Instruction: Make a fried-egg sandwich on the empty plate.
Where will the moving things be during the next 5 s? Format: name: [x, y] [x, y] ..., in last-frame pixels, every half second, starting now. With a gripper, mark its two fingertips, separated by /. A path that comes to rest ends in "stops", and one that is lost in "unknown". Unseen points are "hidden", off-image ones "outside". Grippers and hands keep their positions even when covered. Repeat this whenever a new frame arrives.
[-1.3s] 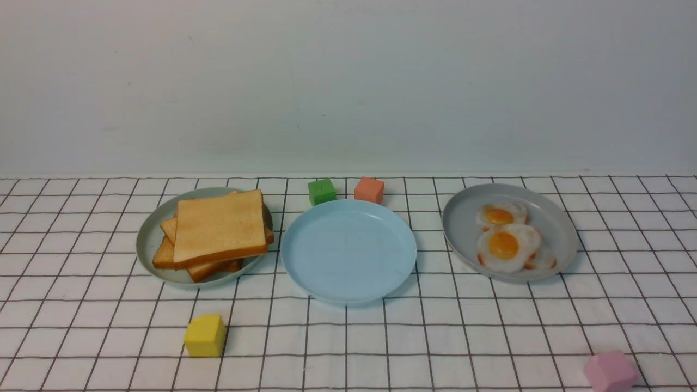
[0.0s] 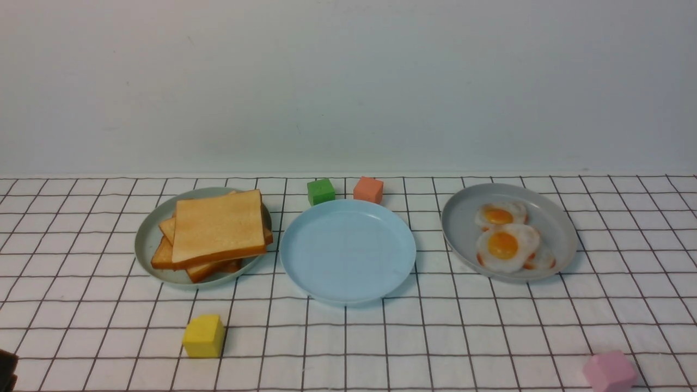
slice of toast: [220, 228] [220, 228] [220, 228] [220, 228] [220, 228] [220, 226] [219, 224] [242, 205] [342, 244] [352, 241] [353, 246]
robot's left gripper: outside [84, 303]/[88, 302] [202, 259]/[206, 258] [210, 262]/[211, 263] [202, 238]/[206, 242] [210, 232]/[225, 262] [214, 236]/[221, 252] [224, 214]/[228, 222] [343, 255]/[346, 264] [356, 251]/[360, 264] [329, 239]/[348, 274]

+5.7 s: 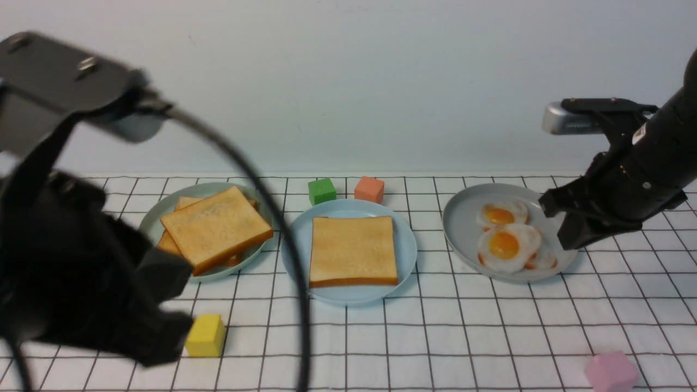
fried egg: [507, 247] [507, 247] [507, 247] [501, 246] [498, 247] [494, 236] [498, 188] [374, 212] [358, 239] [355, 245] [355, 246]
robot's left gripper: [177, 273]/[177, 273] [150, 321]/[150, 321] [169, 328]/[169, 328] [175, 336]/[175, 336] [180, 343]/[180, 343] [180, 344]/[181, 344] [179, 343]/[180, 343] [147, 256]/[148, 256] [144, 247]/[146, 248] [158, 267]/[160, 268] [233, 265]/[233, 265]
robot's right gripper: [560, 242]/[567, 241] [519, 228]/[547, 243] [513, 224]/[541, 240] [511, 226]/[527, 235] [509, 230]/[526, 240] [513, 232]/[519, 236] [540, 178]/[545, 181] [384, 203]/[389, 205] [374, 221]/[382, 226] [403, 186]/[432, 195] [572, 166]/[579, 165]

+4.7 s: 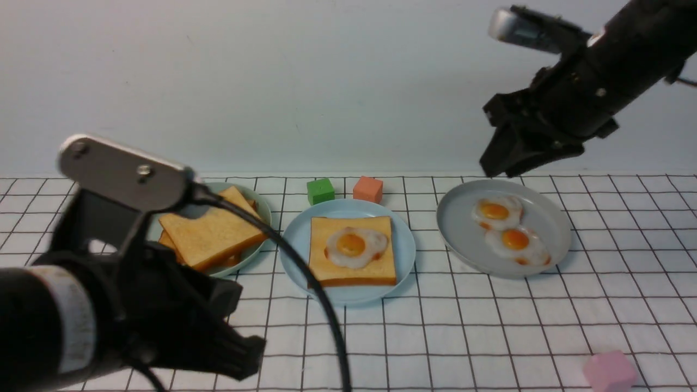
slice of toast: [217, 230] [217, 230] [217, 230] [216, 226] [214, 222] [239, 223] [293, 230] [347, 236] [355, 241] stops
robot's left gripper: [229, 293]/[229, 293] [215, 226]/[215, 226] [203, 233]/[220, 245] [204, 239]/[228, 259] [212, 250]/[218, 256] [230, 201]/[233, 206] [334, 248]/[335, 254] [346, 256]/[347, 261] [348, 258]/[349, 266] [341, 256]/[346, 280] [321, 227]/[331, 265]
robot's right gripper: [489, 167]/[507, 168] [637, 241]/[643, 237] [686, 257]/[687, 255] [685, 237]/[686, 235] [685, 243]/[686, 241] outside outside outside outside stops

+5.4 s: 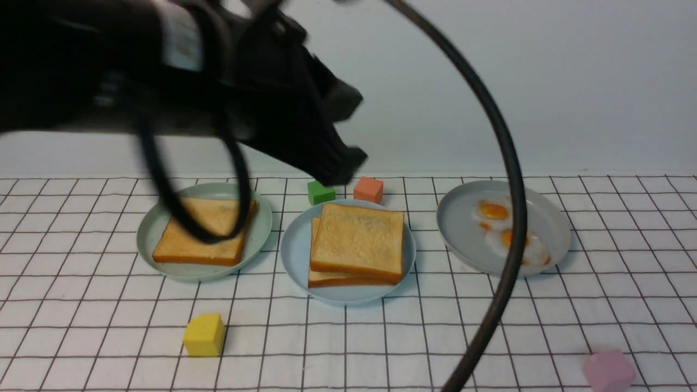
robot's left gripper: [347, 101]/[349, 103] [119, 303]/[119, 304] outside outside outside outside outside outside outside stops

